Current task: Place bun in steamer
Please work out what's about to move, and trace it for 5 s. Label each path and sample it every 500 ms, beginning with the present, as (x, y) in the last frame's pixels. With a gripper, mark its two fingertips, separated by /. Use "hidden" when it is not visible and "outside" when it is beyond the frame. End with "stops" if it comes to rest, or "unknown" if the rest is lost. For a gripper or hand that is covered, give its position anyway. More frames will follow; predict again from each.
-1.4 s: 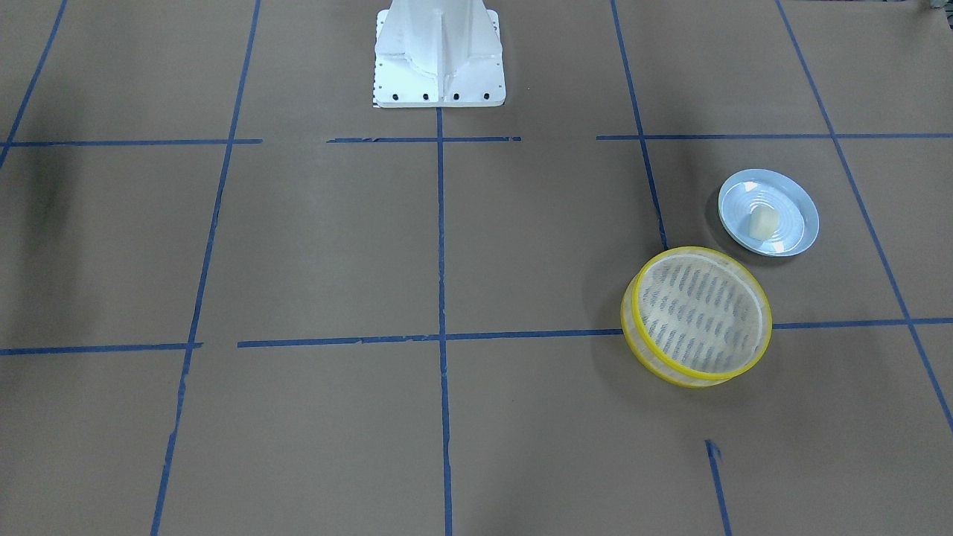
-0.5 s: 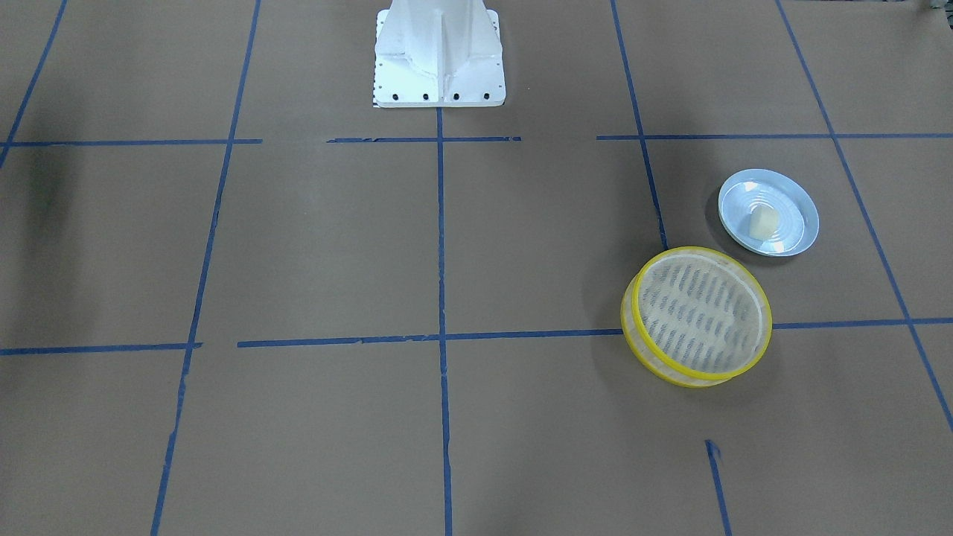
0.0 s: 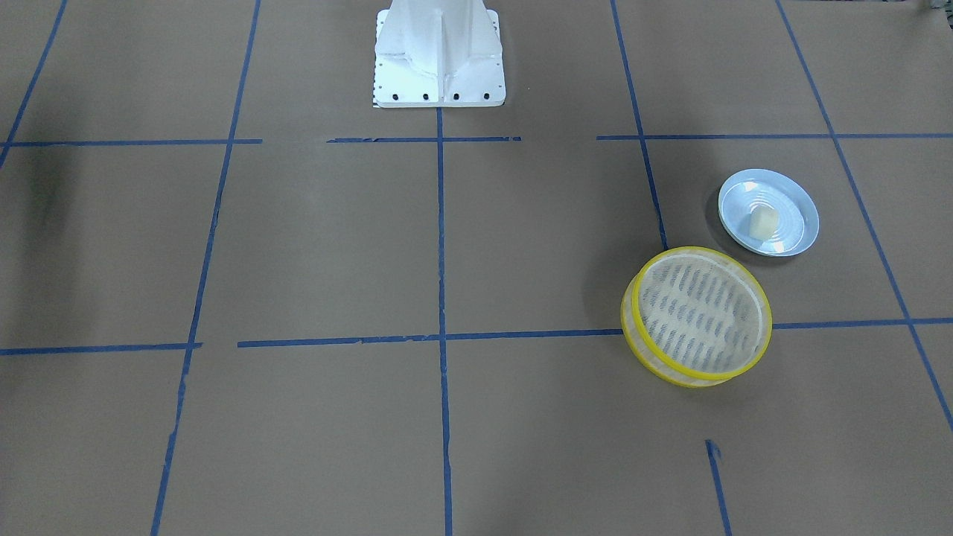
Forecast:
white bun: (762, 222) (762, 222) (762, 222) (762, 222) (762, 222) (763, 222) (763, 223) (764, 224) (764, 225) (769, 226) (787, 223)
robot's left gripper: outside outside/(916, 189) (889, 181)/(835, 181) (830, 198)/(783, 199) (804, 216)/(758, 216) (789, 220)/(744, 219) (785, 222)/(741, 220) (774, 222)/(746, 221) (767, 222)/(752, 222) (764, 221)/(757, 220) (769, 203)/(762, 202)

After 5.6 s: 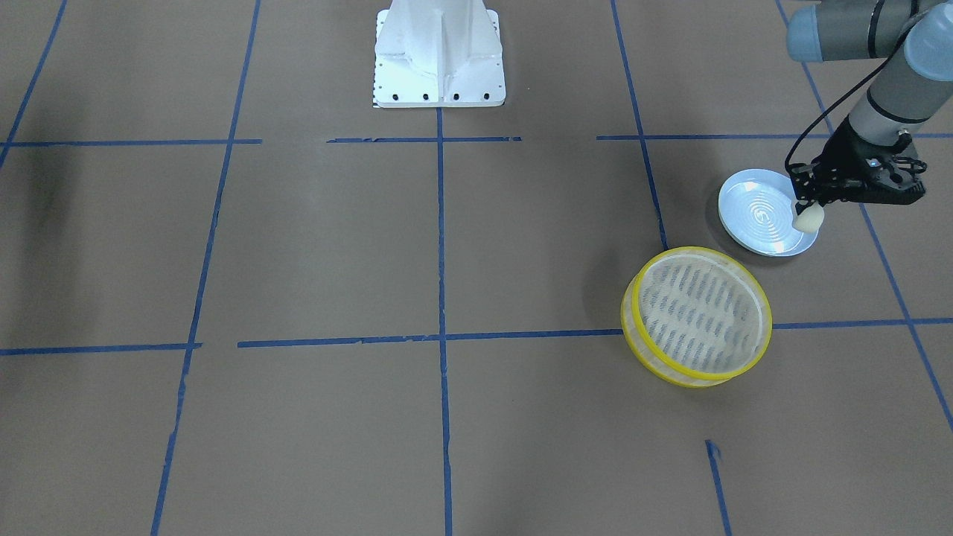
white bun: (809, 219) (781, 244) (752, 269) (720, 287) (700, 298) stops
robot's left gripper: (807, 212)/(798, 211) (804, 234)/(794, 234) (732, 265)/(722, 264) (702, 284)/(692, 283) (703, 295)/(692, 293) (711, 297)/(689, 295) (724, 300)/(677, 295) (763, 297)/(704, 289) (897, 259)/(826, 244) outside/(952, 218) outside

